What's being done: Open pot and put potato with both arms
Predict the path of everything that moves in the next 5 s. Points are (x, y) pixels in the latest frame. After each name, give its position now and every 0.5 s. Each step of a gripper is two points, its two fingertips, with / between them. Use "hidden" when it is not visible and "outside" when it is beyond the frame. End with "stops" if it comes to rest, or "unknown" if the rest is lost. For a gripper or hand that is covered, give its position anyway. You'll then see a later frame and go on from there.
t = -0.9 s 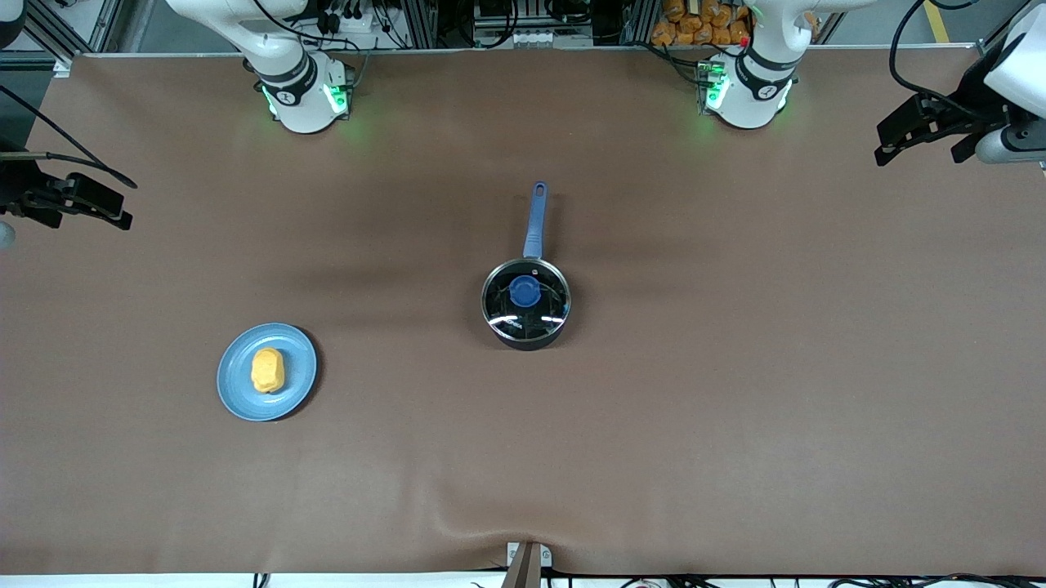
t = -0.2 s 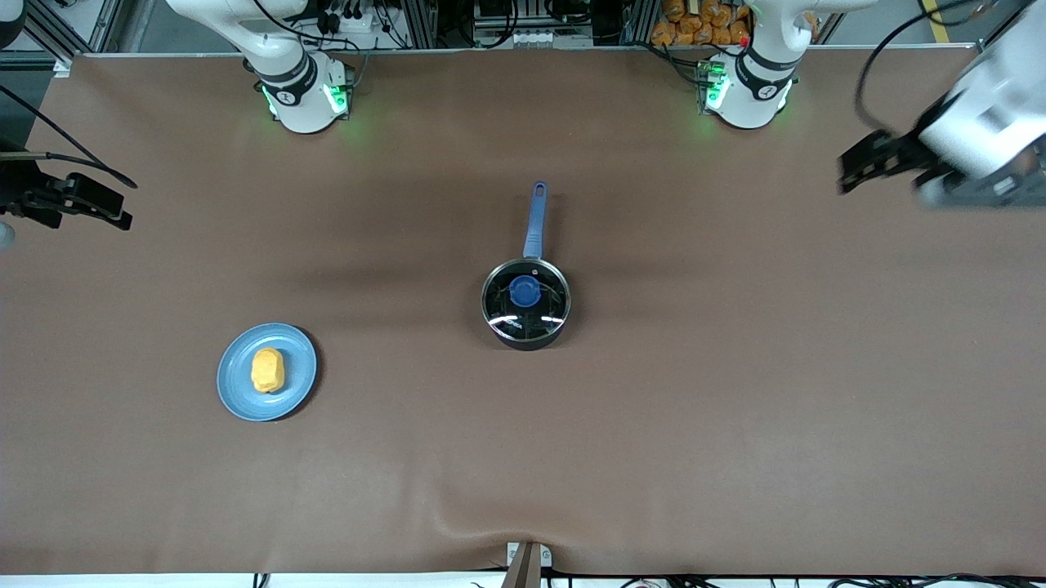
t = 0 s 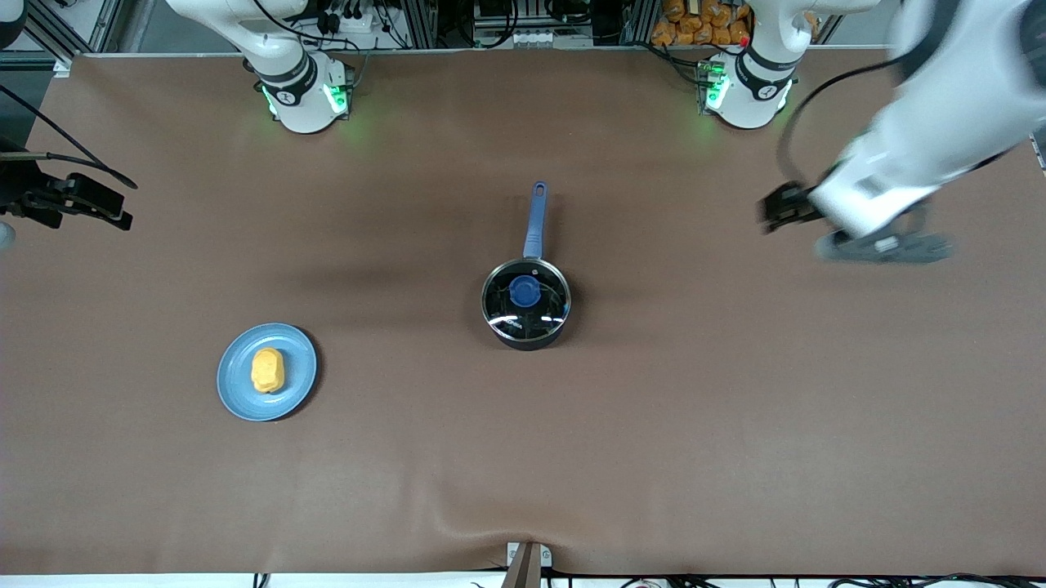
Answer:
glass lid with blue knob: (526, 299) (526, 299) (526, 299) (526, 299) (526, 299) (526, 299) (531, 299) (566, 304) (642, 330) (737, 343) (773, 347)
yellow potato: (268, 369) (268, 369) (268, 369) (268, 369) (268, 369) (268, 369) (268, 369) (269, 369) (280, 363) (314, 348) (378, 327)
robot's left gripper: (766, 228)/(830, 230) (585, 260)/(640, 254) (533, 278)/(582, 269) (505, 299)/(551, 292) (502, 298)/(548, 293) (504, 295)/(542, 292) (513, 292)/(542, 289) (548, 294)/(582, 292) (630, 326)/(665, 323) (753, 345)/(787, 343) (763, 340)/(793, 341)
robot's right gripper: (64, 223)/(128, 224) (85, 259)/(146, 260) (129, 325)/(184, 327) (176, 356)/(225, 357) (217, 377)/(262, 376) (231, 380)/(275, 376) (245, 380)/(287, 374) (253, 377)/(286, 372) (268, 369)/(291, 365) (280, 356)/(307, 352) (382, 327)/(410, 328)

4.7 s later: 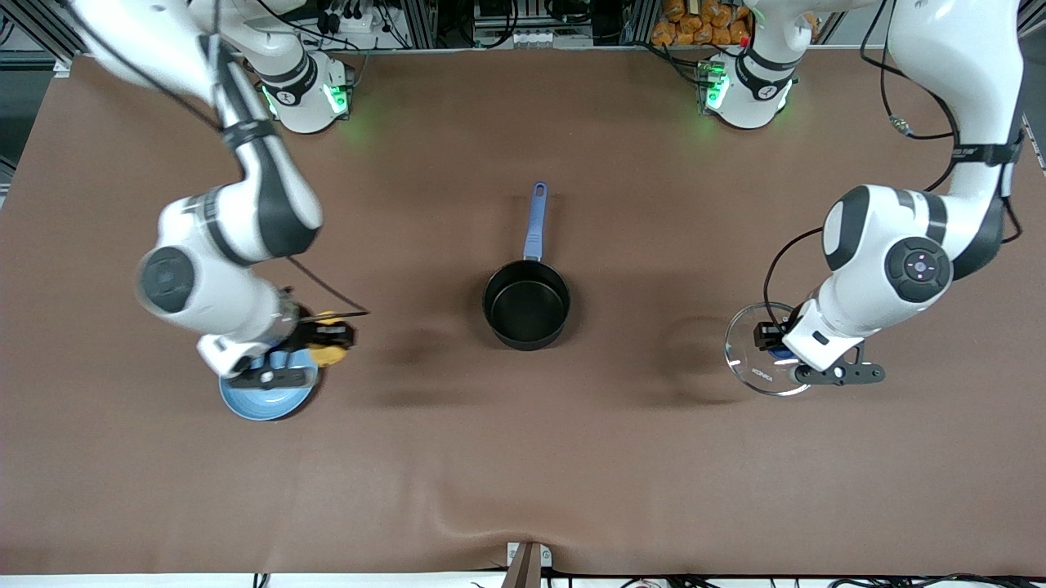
yellow potato: (327, 341) (410, 318) (481, 297) hidden hidden hidden (529, 317) stops
robot's left gripper: (763, 346)/(795, 345) (765, 337)/(794, 338) (764, 341)/(796, 342) (779, 352)/(825, 352) (826, 332)/(883, 332) (878, 262)/(947, 260) (900, 205)/(972, 202) (899, 196)/(967, 194) (890, 202)/(958, 199) stops
robot's right gripper: (318, 346)/(346, 345) (416, 315)/(444, 317) (476, 303)/(504, 307) (513, 298)/(539, 300) (517, 305)/(543, 306) (517, 310)/(542, 312) (511, 310)/(547, 313) (513, 314)/(550, 316) (479, 296)/(520, 302) (356, 249)/(406, 250) (173, 240)/(230, 234)

